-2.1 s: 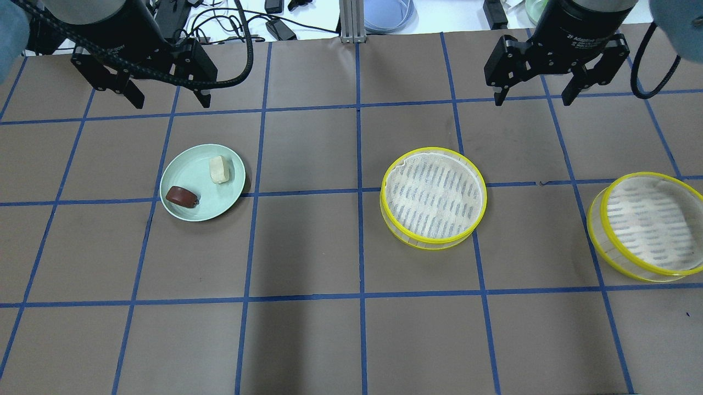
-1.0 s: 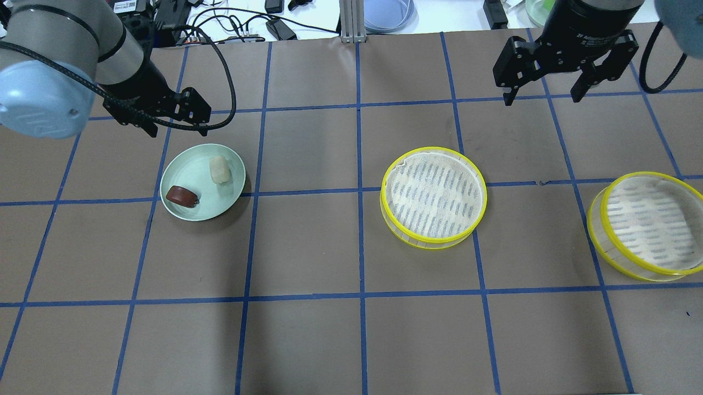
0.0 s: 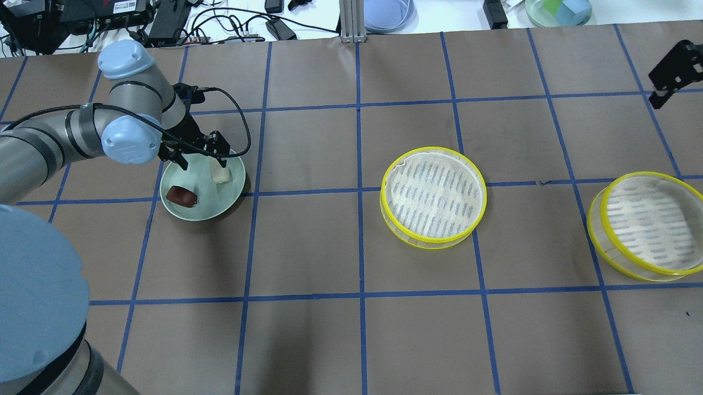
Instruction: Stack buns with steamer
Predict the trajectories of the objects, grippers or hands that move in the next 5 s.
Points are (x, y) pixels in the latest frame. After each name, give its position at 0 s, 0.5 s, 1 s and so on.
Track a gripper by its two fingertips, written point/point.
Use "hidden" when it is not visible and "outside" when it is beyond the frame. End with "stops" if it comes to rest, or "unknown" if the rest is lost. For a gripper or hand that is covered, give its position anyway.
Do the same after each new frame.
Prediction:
white bun: (220, 169) (218, 169) (216, 170) (267, 164) (333, 157) (380, 164) (414, 181) (417, 184) stops
yellow-rimmed steamer tray: (648, 226) (648, 226) (648, 226) (648, 226) (648, 226) (650, 227) (652, 228) (632, 202) (610, 173) (558, 155) (480, 157)
robot's left gripper: (188, 167)/(224, 164) (199, 172)/(230, 166) (213, 172)/(220, 170) (239, 155)/(244, 153) (335, 148)/(339, 147) (406, 175)/(410, 174) (411, 187)/(424, 182) (397, 190)/(436, 176) (390, 183)/(432, 169) (318, 147)/(361, 138) (226, 146)/(269, 143)
robot's right gripper: (656, 104)/outside (699, 145)/outside outside (702, 211)/outside (700, 222)/outside (702, 224)/outside outside outside outside (623, 138)/(628, 137) (530, 145)/(534, 144)

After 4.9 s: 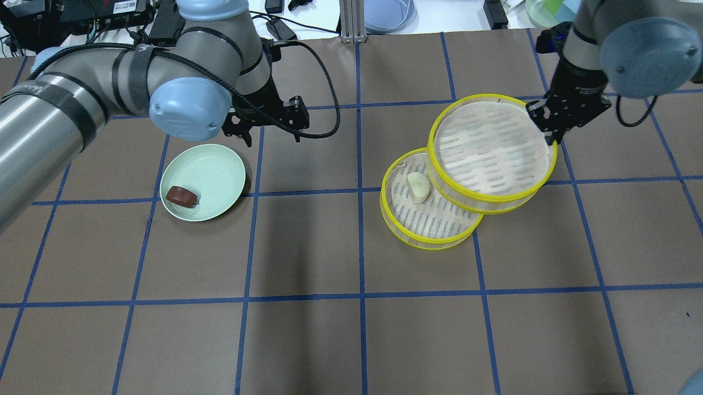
brown bun: (182, 196) (182, 196) (182, 196) (182, 196) (186, 199) (185, 188) (205, 162) (273, 151) (323, 157) (372, 163) (408, 166)
yellow-rimmed steamer tray: (491, 154) (452, 164) (443, 177) (440, 179) (438, 186) stops
robot's left gripper: (253, 143)/(297, 138) (177, 159)/(216, 158) (168, 177)/(203, 178) (170, 193)/(204, 194) (178, 197)/(202, 198) (184, 186)/(191, 187) (199, 160)/(205, 160) (275, 147)/(281, 146) (354, 156)/(360, 154) (390, 165)/(404, 158) (391, 170)/(424, 148)
robot's right gripper: (554, 141)/(559, 140) (506, 154)/(510, 154) (498, 168)/(502, 168) (493, 168)/(497, 168) (493, 177)/(497, 177) (488, 173)/(510, 169) (483, 120)/(536, 113) (498, 73)/(561, 66) stops

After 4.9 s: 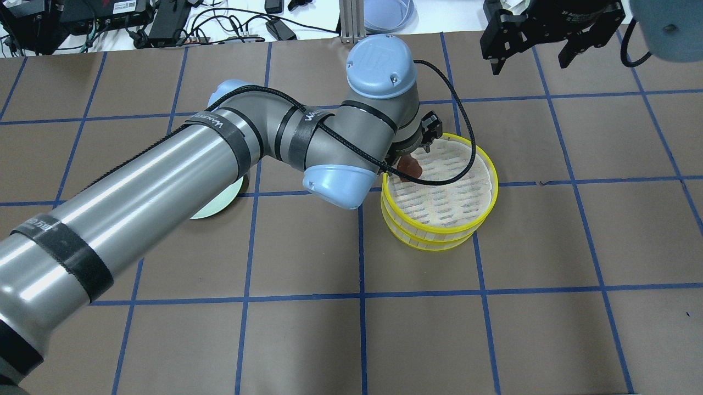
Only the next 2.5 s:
robot's left gripper: (391, 170)/(423, 150) (387, 167)/(426, 144) (341, 138)/(385, 123) (270, 120)/(319, 114) (200, 99)/(255, 96) (163, 93)/(222, 89)

